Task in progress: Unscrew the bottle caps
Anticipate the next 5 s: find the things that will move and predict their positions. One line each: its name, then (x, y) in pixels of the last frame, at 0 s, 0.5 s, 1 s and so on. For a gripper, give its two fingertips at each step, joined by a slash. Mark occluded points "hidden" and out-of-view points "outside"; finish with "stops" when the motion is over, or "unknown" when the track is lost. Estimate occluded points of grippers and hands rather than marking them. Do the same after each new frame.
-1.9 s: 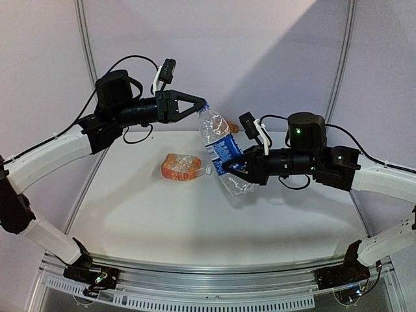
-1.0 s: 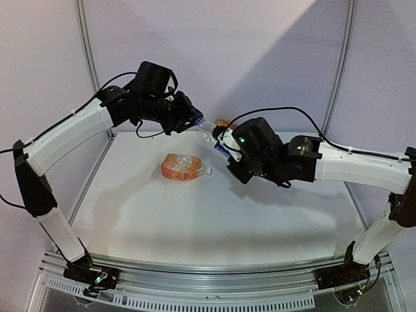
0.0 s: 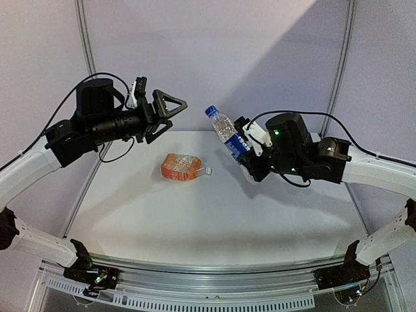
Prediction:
clear bottle with blue label: (236, 146) (231, 154) (230, 157) (228, 155) (225, 149) (222, 149) (226, 150) (232, 148) stops
blue bottle cap: (211, 111) (203, 109) (202, 113) (200, 115) (199, 115) (193, 121) (200, 117) (207, 102) stops
robot's left gripper: (172, 123)/(186, 105) (186, 111)/(194, 103) (200, 104)/(204, 100) (204, 108)/(206, 106) (200, 112)/(205, 107) (190, 129)/(201, 116) (166, 128)/(181, 107) (176, 108)/(181, 100) (198, 95)/(200, 91) (207, 97)/(209, 94) (208, 101)/(209, 99)
robot's right gripper: (239, 159)/(244, 155) (231, 169)/(234, 165) (228, 173)/(231, 169) (228, 174)/(230, 170) (230, 160)/(234, 156) (230, 158)/(235, 152) (234, 161)/(239, 157) (234, 161)/(236, 158) (231, 165)/(233, 162) stops

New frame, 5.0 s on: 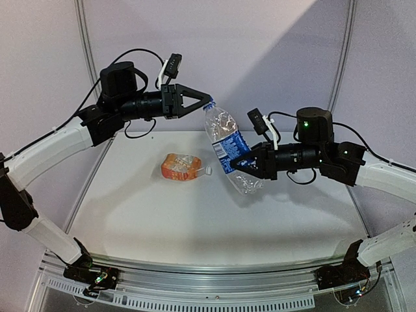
clear bottle with blue label: (231, 150) (229, 141) (234, 142) (243, 144) (238, 154) (235, 157) (235, 158) (235, 153) (235, 148) (237, 150) (244, 148)
blue bottle cap: (207, 103) (205, 107) (211, 114) (222, 112) (212, 112) (208, 112) (209, 114) (209, 111) (209, 109) (205, 119) (189, 149)
robot's left gripper: (208, 100)/(209, 98) (202, 107)/(207, 102) (211, 124)/(224, 111) (185, 122)/(205, 103) (190, 106)/(197, 102) (209, 102)/(211, 101) (211, 107)/(215, 106) (212, 106)/(214, 105) (207, 108)/(212, 103) (206, 114)/(212, 109) (189, 141)/(196, 138)
robot's right gripper: (231, 164)/(233, 161) (231, 152)/(236, 148) (243, 152)/(248, 147) (249, 158)/(254, 154) (239, 169)/(242, 166) (236, 172)/(238, 168) (236, 173)/(238, 169) (236, 172)/(238, 169) (236, 163)/(240, 159) (238, 163)/(242, 159) (246, 162)/(251, 158)

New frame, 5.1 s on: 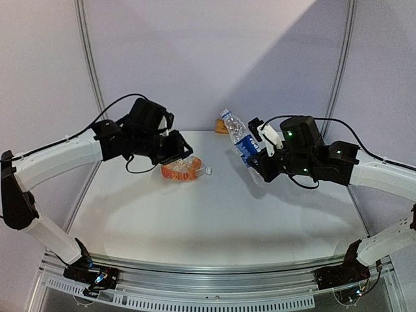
blue bottle cap: (186, 155) (179, 188) (183, 199) (190, 203) stops
robot's left gripper: (185, 154)/(192, 151) (175, 187)/(182, 186) (176, 197)/(184, 197) (172, 199)/(185, 199) (154, 184)/(177, 182) (146, 159)/(170, 153) (171, 113)/(185, 104) (202, 112)/(212, 101) (219, 107)/(226, 99) (224, 108)/(228, 105) (224, 109)/(228, 106)
robot's right gripper: (248, 161)/(252, 158) (250, 160)/(255, 156) (253, 158)/(257, 155) (253, 158)/(258, 155) (253, 158)/(258, 155) (250, 157)/(255, 154) (244, 155)/(248, 152) (240, 158)/(244, 154) (239, 159)/(243, 156) (239, 160)/(243, 157) (233, 166)/(249, 153)

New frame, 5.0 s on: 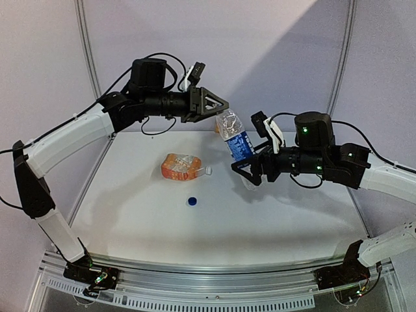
clear bottle with blue label: (237, 145) (224, 147) (194, 151) (167, 154) (143, 157) (128, 159) (127, 159) (125, 159) stops
robot's left gripper: (223, 109)/(228, 106) (215, 111)/(220, 108) (181, 111)/(189, 110) (148, 119)/(156, 119) (122, 132)/(130, 131) (116, 133)/(124, 131) (118, 136)/(126, 135) (117, 136)/(125, 136) (108, 136)/(127, 134) (101, 134)/(126, 131) (85, 99)/(112, 94)
robot's right gripper: (232, 167)/(250, 153) (233, 166)/(251, 152) (236, 160)/(257, 147) (240, 166)/(262, 152) (242, 164)/(265, 150) (247, 167)/(269, 153) (248, 166)/(271, 153) (249, 166)/(272, 153) (249, 166)/(272, 153) (249, 166)/(271, 153) (245, 164)/(268, 151)

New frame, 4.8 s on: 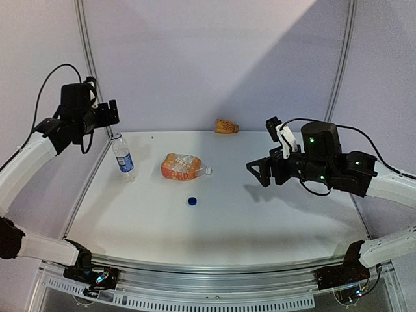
orange-labelled bottle with white cap: (183, 168) (183, 168) (183, 168) (183, 168) (184, 168) (200, 172) (207, 174) stops
robot's left gripper: (90, 113)/(116, 109) (109, 92)/(132, 86) (154, 134)/(176, 127) (160, 159)/(181, 154) (161, 166)/(182, 160) (184, 179)/(206, 170) (200, 178)/(223, 169) (181, 164)/(203, 161) (180, 167)/(196, 165) (184, 167)/(199, 166) (188, 169)/(198, 168)
robot's right gripper: (247, 166)/(270, 153) (243, 164)/(266, 152) (245, 162)/(269, 153) (252, 164)/(277, 156) (255, 165)/(280, 157) (255, 168)/(280, 160) (265, 165)/(290, 161) (260, 153)/(279, 158) (240, 152)/(252, 166) (230, 157)/(241, 172) (224, 161)/(235, 175)

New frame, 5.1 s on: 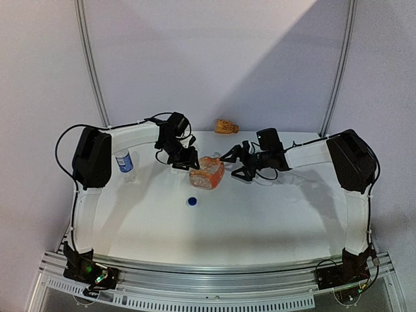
orange-labelled bottle with white cap: (207, 172) (207, 172) (209, 170) (214, 162) (220, 154) (227, 147) (240, 142) (243, 153) (239, 161) (236, 165) (234, 166)
robot's left gripper: (188, 169)/(198, 168) (189, 169)/(197, 168) (189, 170)/(198, 169) (184, 174)/(197, 171) (175, 151)/(194, 147) (171, 135)/(189, 130) (177, 121)/(191, 115) (176, 113)/(189, 108) (202, 106)/(206, 102) (219, 117)/(223, 114) (226, 124)/(230, 122)
robot's right gripper: (221, 159)/(232, 173) (218, 166)/(228, 179) (213, 166)/(219, 178) (214, 168)/(217, 174) (218, 155)/(222, 160) (232, 149)/(237, 151) (247, 144)/(252, 143) (250, 153)/(254, 152) (247, 163)/(251, 160) (243, 166)/(247, 162) (242, 167)/(246, 163)

